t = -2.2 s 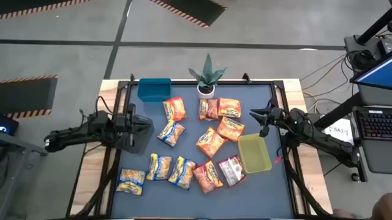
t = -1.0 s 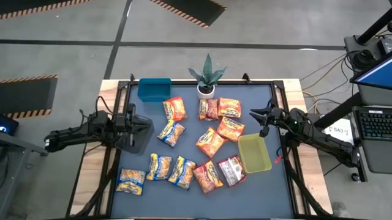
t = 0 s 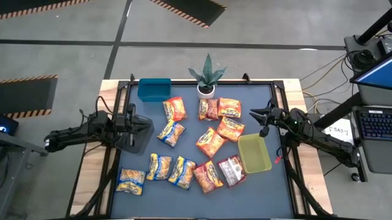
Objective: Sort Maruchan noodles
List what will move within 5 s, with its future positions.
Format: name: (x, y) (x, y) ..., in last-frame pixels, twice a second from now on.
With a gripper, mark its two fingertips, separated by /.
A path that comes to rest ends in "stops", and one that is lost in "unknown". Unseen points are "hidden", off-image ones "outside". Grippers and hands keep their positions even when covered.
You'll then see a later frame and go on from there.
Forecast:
robot's left gripper: (151, 125)/(151, 125) (152, 125)/(152, 125) (151, 125)/(151, 125) (151, 122)/(151, 122) (129, 111)/(129, 111) (150, 110)/(150, 110) (158, 110)/(158, 110) (168, 119)/(168, 119) (175, 124)/(175, 124) (178, 134)/(178, 134) (179, 140)/(179, 140)
robot's right gripper: (247, 115)/(248, 112) (247, 115)/(248, 112) (247, 115)/(248, 112) (247, 115)/(248, 112) (248, 113)/(248, 112) (248, 112)/(248, 111) (238, 111)/(238, 110) (225, 122)/(225, 120) (219, 127)/(220, 126) (210, 137)/(211, 136) (208, 144)/(209, 142)

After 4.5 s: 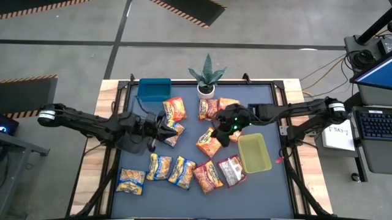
orange noodle packet: (210, 142) (207, 142) (205, 142) (202, 142) (199, 141) (199, 141) stops
dark red noodle packet: (208, 177) (208, 177) (208, 177) (208, 177) (208, 177) (208, 177) (208, 176) (207, 173) (206, 169) stops
robot's left gripper: (178, 134)/(178, 134) (179, 140)/(179, 140) (191, 142)/(191, 142) (193, 143)/(193, 143) (191, 149)/(191, 149) (191, 151)/(191, 151) (191, 151)/(191, 151) (193, 149)/(193, 149) (193, 162)/(193, 162) (197, 168)/(197, 168) (198, 168)/(198, 168)
robot's right gripper: (210, 137)/(211, 136) (208, 144)/(209, 142) (215, 140)/(216, 138) (199, 137)/(200, 135) (207, 133)/(208, 131) (211, 136)/(212, 133) (211, 153)/(213, 148) (208, 171)/(208, 168) (205, 157)/(205, 155) (214, 157)/(215, 154) (209, 161)/(214, 153)

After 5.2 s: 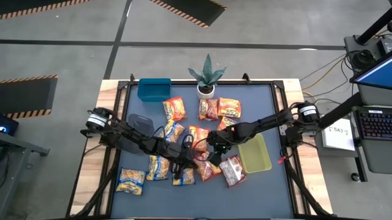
dark red noodle packet: (206, 166) (206, 167) (205, 169) (204, 170) (203, 166) (203, 159) (202, 153) stops
robot's left gripper: (197, 168)/(197, 168) (192, 166)/(192, 166) (193, 166)/(193, 166) (193, 166)/(193, 166) (192, 165)/(192, 165) (189, 160)/(189, 160) (185, 154)/(185, 154) (190, 158)/(190, 158) (191, 157)/(191, 157) (189, 147)/(189, 147) (188, 140)/(188, 140)
robot's right gripper: (209, 160)/(214, 152) (205, 160)/(210, 151) (201, 166)/(202, 156) (201, 165)/(201, 159) (201, 162)/(201, 162) (202, 152)/(202, 152) (213, 140)/(213, 140) (215, 147)/(215, 144) (207, 139)/(210, 128) (206, 143)/(205, 129) (199, 150)/(194, 141)

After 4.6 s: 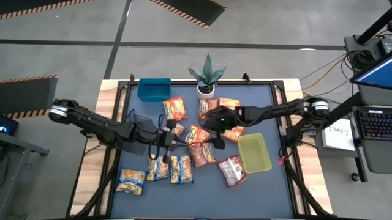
robot's left gripper: (189, 145)/(189, 145) (188, 139)/(188, 139) (188, 138)/(188, 138) (189, 138)/(189, 138) (189, 137)/(189, 137) (189, 140)/(189, 140) (187, 145)/(187, 145) (194, 147)/(194, 147) (197, 147)/(197, 147) stops
robot's right gripper: (204, 143)/(201, 130) (198, 151)/(193, 142) (197, 151)/(194, 147) (196, 149)/(196, 149) (199, 146)/(199, 146) (201, 152)/(201, 152) (206, 146)/(206, 145) (207, 145)/(206, 135) (203, 150)/(199, 138) (202, 156)/(198, 147) (202, 157)/(199, 151)

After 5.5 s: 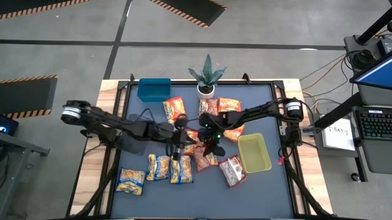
dark red noodle packet: (205, 157) (211, 148) (230, 137) (238, 138) (246, 139) (249, 140) (248, 141) (251, 141) (260, 140) (260, 142) (254, 144)
lime green plastic container: (254, 153) (254, 153) (254, 153) (254, 153) (254, 153) (254, 153) (253, 153) (261, 156) (266, 159) (265, 158) (257, 150)
robot's left gripper: (196, 143)/(196, 143) (183, 134)/(183, 134) stops
robot's right gripper: (203, 155)/(202, 154) (210, 148)/(210, 146) (231, 139)/(231, 138) (246, 137)/(246, 136) (251, 140)/(250, 139) (250, 139)/(249, 138) (247, 141)/(247, 140) (249, 141)/(248, 140) (259, 143)/(259, 142) (264, 142)/(264, 141) (251, 142)/(251, 141)

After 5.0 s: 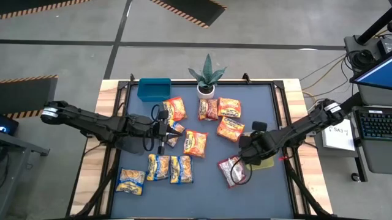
robot's left gripper: (183, 135)/(183, 135) (183, 135)/(183, 135) (183, 135)/(183, 135) (183, 135)/(183, 135) (183, 135)/(183, 135) (184, 135)/(184, 135) (184, 134)/(184, 134) (184, 135)/(184, 135) (187, 138)/(187, 138) (189, 149)/(189, 149) (184, 146)/(187, 147)
robot's right gripper: (251, 142)/(251, 141) (250, 141)/(250, 140) (250, 143)/(249, 140) (252, 142)/(251, 136) (252, 144)/(252, 138) (265, 146)/(265, 146) (260, 135)/(260, 135) (250, 138)/(250, 138) (223, 142)/(223, 142) (228, 128)/(228, 128) (233, 124)/(233, 124)

